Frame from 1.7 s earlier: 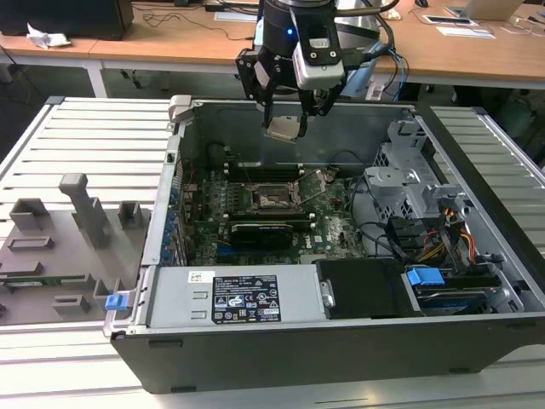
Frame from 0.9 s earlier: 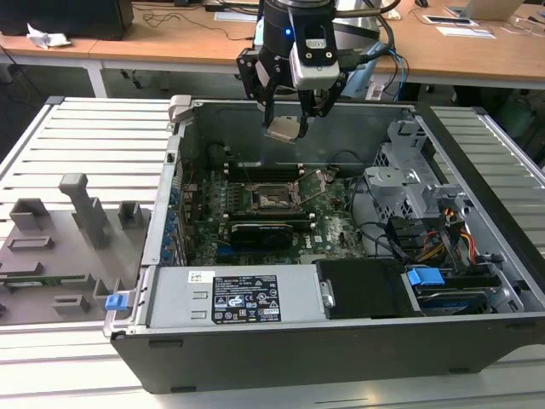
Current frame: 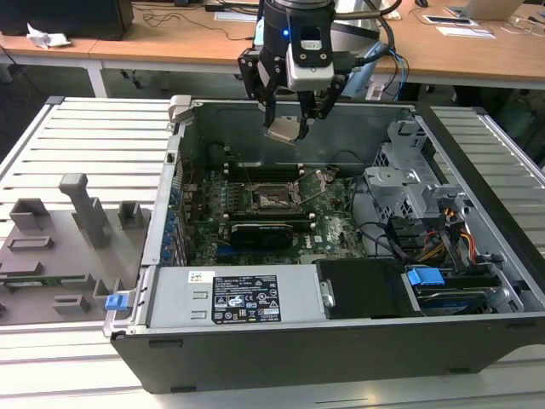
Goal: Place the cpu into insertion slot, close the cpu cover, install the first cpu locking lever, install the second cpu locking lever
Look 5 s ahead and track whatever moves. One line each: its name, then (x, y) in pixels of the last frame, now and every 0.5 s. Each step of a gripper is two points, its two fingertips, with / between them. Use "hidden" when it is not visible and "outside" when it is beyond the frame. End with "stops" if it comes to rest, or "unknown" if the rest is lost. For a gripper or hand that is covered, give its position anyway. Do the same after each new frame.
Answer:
silver cpu chip: (284, 130) (284, 131) (284, 133) (284, 134) (284, 135) (284, 137) (284, 138) (284, 140) (284, 143) stops
gripper: (300, 139)/(271, 130) (300, 140)/(272, 130) (300, 142)/(274, 131) (300, 145)/(275, 132) (300, 147)/(276, 133) (300, 149)/(278, 134) (300, 151)/(280, 135) (300, 153)/(281, 136) (299, 156)/(283, 139) (298, 159)/(285, 141) (295, 160)/(283, 141)

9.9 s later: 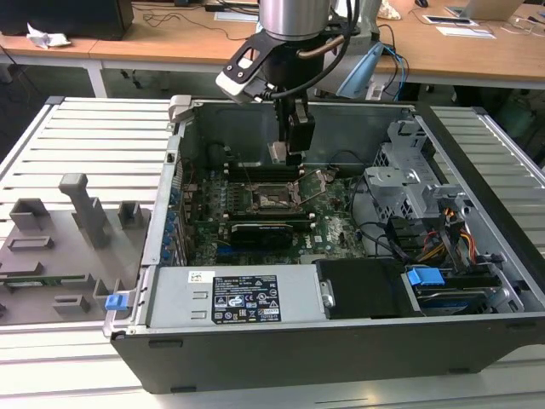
silver cpu chip: (281, 153) (281, 154) (281, 155) (281, 156) (281, 158) (280, 159) (280, 161) stops
gripper: (292, 167)/(286, 147) (292, 168)/(286, 149) (291, 170)/(286, 151) (291, 172)/(286, 152) (291, 174)/(285, 154) (291, 174)/(285, 155) stops

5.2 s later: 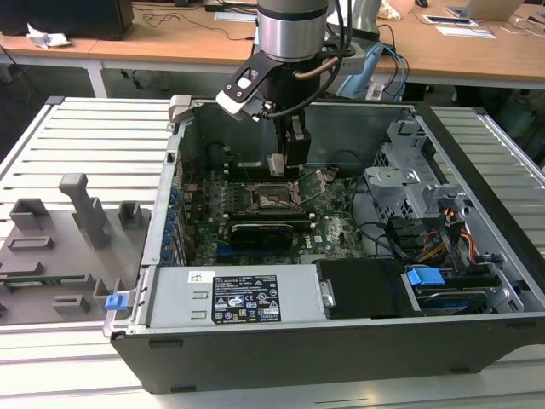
silver cpu chip: (280, 164) (280, 166) (280, 167) (279, 168) (279, 168) (279, 170) (279, 173) (277, 176) (276, 179) stops
gripper: (290, 179)/(285, 159) (290, 179)/(285, 160) (290, 180)/(284, 161) (290, 181)/(284, 162) (290, 182)/(284, 163) (290, 183)/(284, 164) (289, 187)/(283, 168) (287, 191)/(282, 171) (286, 194)/(280, 175) stops

